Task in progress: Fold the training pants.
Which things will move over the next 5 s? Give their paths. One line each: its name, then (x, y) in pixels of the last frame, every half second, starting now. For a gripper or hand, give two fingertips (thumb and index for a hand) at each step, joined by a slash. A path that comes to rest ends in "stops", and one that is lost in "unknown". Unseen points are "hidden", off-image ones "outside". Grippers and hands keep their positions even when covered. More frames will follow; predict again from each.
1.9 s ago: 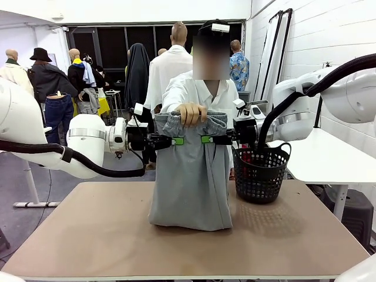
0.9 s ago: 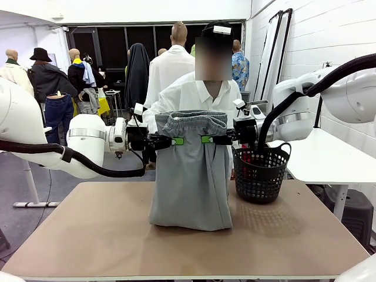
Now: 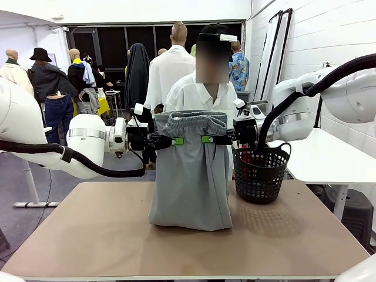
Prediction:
gray training pants: (191, 171) (191, 171) (191, 171) (190, 171) (187, 173) (185, 179) (186, 177) (190, 170) (192, 167) (192, 166) (194, 160)
black perforated basket: (260, 174) (260, 174) (260, 174) (260, 174) (260, 174) (260, 174) (262, 169) (272, 147) (282, 133) (294, 133) (299, 137)
hand on the left: outside outside outside outside outside (228, 163)/(230, 176) (241, 158)/(243, 169) (268, 137)/(271, 145) (288, 125)/(291, 131) (303, 125)/(306, 131) (310, 134)/(312, 140)
hand on the right: outside outside (230, 173)/(229, 179) outside outside outside outside outside outside outside (286, 120)/(290, 123)
robot's left gripper: (183, 141)/(183, 140) (183, 141)/(183, 140) (183, 141)/(183, 140) (183, 141)/(183, 140) (179, 141)/(179, 141) (174, 150)/(174, 149) (175, 149)/(175, 149) (182, 138)/(182, 137) (183, 131)/(183, 130) (183, 133)/(183, 132) (186, 123)/(186, 122)
robot's right gripper: (201, 139)/(201, 140) (201, 139)/(201, 140) (201, 139)/(201, 140) (201, 139)/(201, 140) (197, 142)/(197, 142) (193, 148)/(193, 148) (193, 146)/(193, 147) (198, 134)/(198, 134) (200, 128)/(200, 129) (200, 130)/(200, 130) (202, 120)/(202, 120)

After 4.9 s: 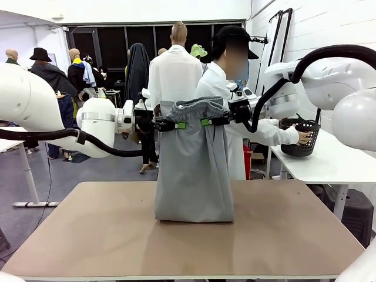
gray training pants: (194, 162) (196, 152) (188, 146) (182, 151) (180, 158) (178, 169) (177, 176) (177, 179) (178, 184) (178, 188) (177, 192)
hand on the left: (309, 133)/(312, 139) (311, 137)/(314, 143) (293, 144)/(295, 150) (245, 170)/(243, 176) outside outside outside outside outside outside outside
robot's left gripper: (185, 126)/(185, 125) (187, 115)/(186, 115) (179, 111)/(179, 110) (171, 117)/(170, 116) (169, 127)/(169, 127) (168, 144)/(167, 144) (166, 154)/(166, 153) (166, 154)/(166, 154) (166, 162)/(165, 162) (169, 175)/(169, 175) (164, 182)/(164, 183)
robot's right gripper: (201, 122)/(202, 123) (202, 113)/(203, 113) (196, 110)/(197, 111) (189, 116)/(189, 116) (187, 125)/(187, 125) (185, 141)/(186, 141) (183, 150)/(183, 149) (183, 150)/(184, 150) (184, 159)/(185, 158) (187, 168)/(188, 168) (184, 179)/(184, 178)

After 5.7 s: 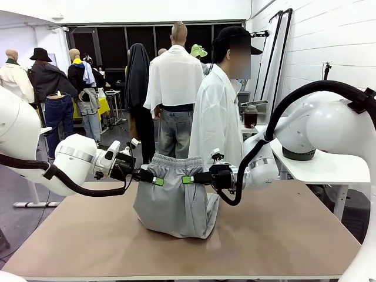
gray training pants: (176, 198) (176, 199) (176, 207) (175, 209) (177, 207) stops
robot's left gripper: (163, 183)/(163, 184) (163, 185)/(162, 185) (163, 195)/(163, 195) (164, 197)/(164, 198) (169, 193)/(169, 194) (172, 194)/(171, 194) (174, 194)/(174, 194) (175, 193)/(174, 194) (177, 193)/(176, 194) (175, 196)/(174, 197) (172, 198)/(171, 199)
robot's right gripper: (182, 181)/(182, 180) (182, 183)/(182, 182) (183, 194)/(184, 193) (183, 195)/(184, 194) (186, 193)/(186, 192) (187, 193)/(187, 192) (188, 193)/(188, 192) (189, 193)/(188, 192) (190, 192)/(190, 192) (188, 193)/(188, 192) (186, 194)/(185, 193)

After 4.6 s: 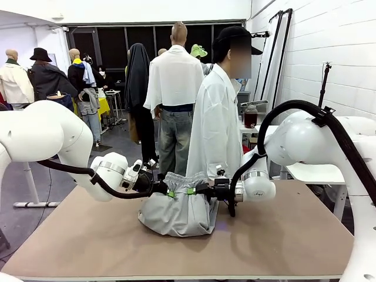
gray training pants: (179, 207) (179, 207) (179, 208) (181, 209) (186, 208) (193, 207) stops
robot's left gripper: (174, 196)/(173, 197) (172, 198)/(171, 199) (172, 198)/(171, 199) (170, 196)/(166, 201) (163, 190)/(155, 199) (150, 183)/(141, 193) (147, 184)/(138, 194) stops
robot's right gripper: (188, 193)/(187, 192) (186, 194)/(185, 193) (186, 195)/(186, 194) (194, 194)/(193, 189) (207, 192)/(202, 182) (218, 191)/(209, 181) (219, 191)/(209, 182) (220, 191)/(210, 182) (221, 191)/(211, 181) (236, 188)/(223, 180) (253, 186)/(238, 179)

